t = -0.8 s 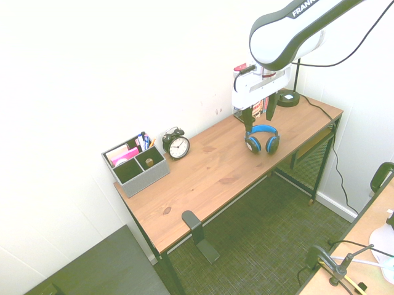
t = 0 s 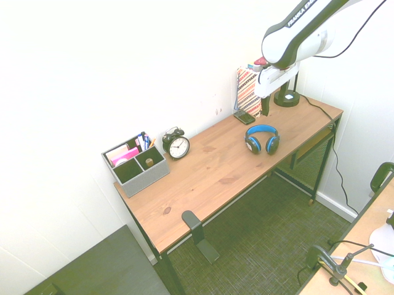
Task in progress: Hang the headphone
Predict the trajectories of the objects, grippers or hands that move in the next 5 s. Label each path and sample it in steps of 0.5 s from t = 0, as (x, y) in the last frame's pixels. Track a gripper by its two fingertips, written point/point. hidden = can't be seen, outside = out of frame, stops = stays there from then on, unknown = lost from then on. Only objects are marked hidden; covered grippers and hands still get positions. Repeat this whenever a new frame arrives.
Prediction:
blue and black headphones: (262, 140) (262, 140) (262, 140) (262, 140) (262, 140) (255, 133) (240, 121) (224, 158) (222, 211) (229, 256) (222, 271)
robot gripper: (265, 116)/(281, 100) (265, 123)/(279, 110) (264, 130)/(276, 119) (263, 131)/(271, 124) (263, 132)/(267, 128) (263, 125)/(267, 121) (251, 111)/(255, 108) (235, 141)/(238, 137) (231, 187)/(235, 183) (236, 229)/(239, 225) (229, 246)/(232, 242)

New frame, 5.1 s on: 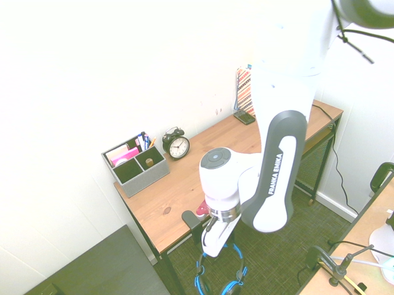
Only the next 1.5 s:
blue and black headphones: (221, 272) (211, 270) (211, 269) (209, 266)
robot gripper: (227, 248)/(231, 243) (215, 247)/(219, 243) (211, 253)/(223, 242) (205, 246)/(222, 232)

